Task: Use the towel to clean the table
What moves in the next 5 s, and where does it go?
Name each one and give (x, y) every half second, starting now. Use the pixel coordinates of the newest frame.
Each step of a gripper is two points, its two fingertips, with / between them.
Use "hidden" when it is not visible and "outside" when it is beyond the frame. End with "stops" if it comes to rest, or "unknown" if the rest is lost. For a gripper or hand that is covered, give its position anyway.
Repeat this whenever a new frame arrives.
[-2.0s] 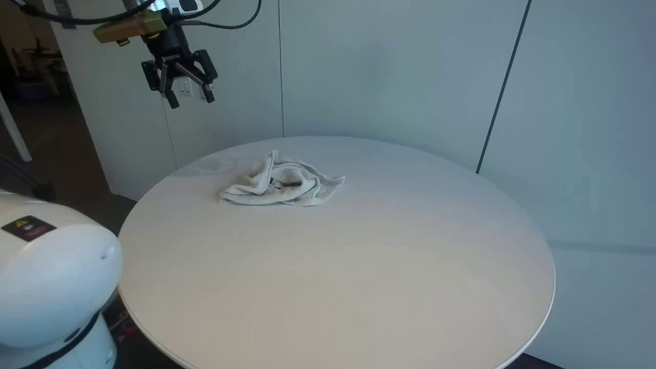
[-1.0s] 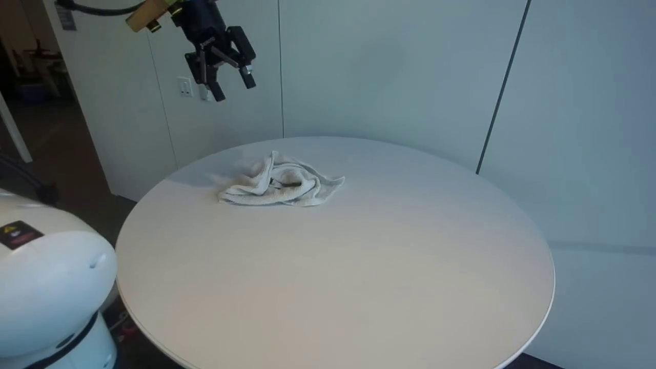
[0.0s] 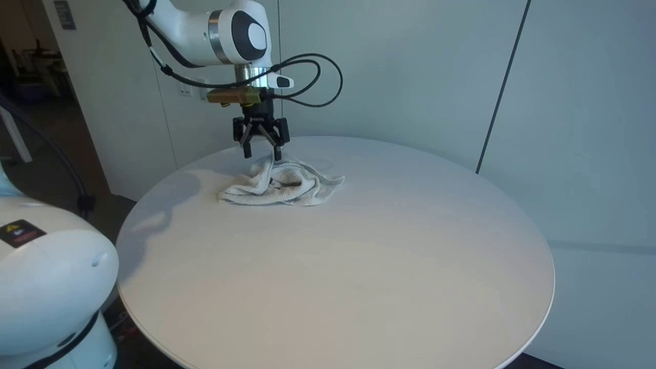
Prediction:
white towel: (281, 184) (279, 186) (275, 182) (273, 182) (272, 181) (270, 180) (268, 178) (266, 177) (263, 173) (257, 167) (274, 170)
gripper: (278, 160)/(250, 158) (265, 187)/(238, 183) (252, 172)/(236, 171) (248, 158)/(235, 157) (249, 130)/(218, 131) (277, 171)/(248, 169) (278, 181)/(258, 175) (270, 176)/(263, 174) (250, 160)/(245, 159) (252, 161)/(247, 161) (276, 165)/(270, 164)

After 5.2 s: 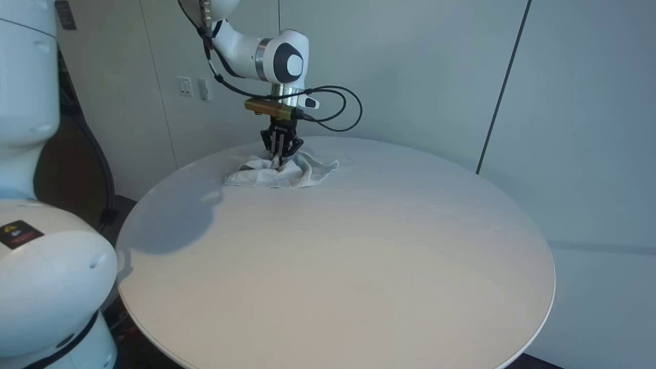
white towel: (282, 171) (286, 191) (290, 211) (283, 213) (266, 186) (267, 170) (284, 185) (303, 212) (299, 207) (269, 181) (255, 162)
gripper: (280, 168)/(276, 167) (286, 180)/(283, 177) (292, 201)/(291, 197) (290, 210)/(288, 205) (267, 178)/(264, 176) (254, 154)/(250, 154) (299, 175)/(294, 175) (314, 201)/(310, 200) (309, 205)/(305, 204) (263, 163)/(259, 162) (248, 155)/(244, 155)

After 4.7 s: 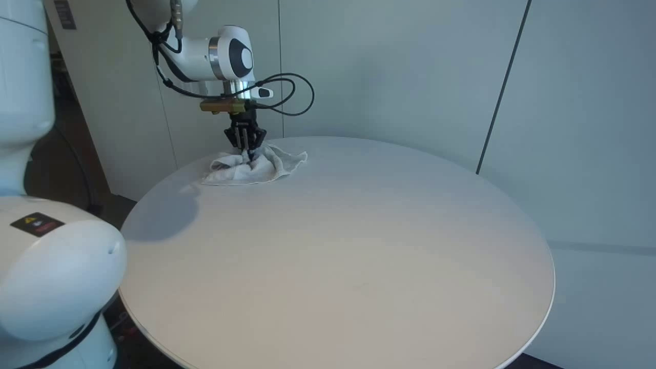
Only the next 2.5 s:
white towel: (253, 168) (259, 161) (278, 174) (277, 188) (273, 191) (272, 190)
gripper: (251, 161)/(247, 161) (256, 156)/(252, 155) (279, 168)/(275, 167) (276, 182)/(274, 180) (274, 188)/(265, 180) (269, 150)/(253, 147)

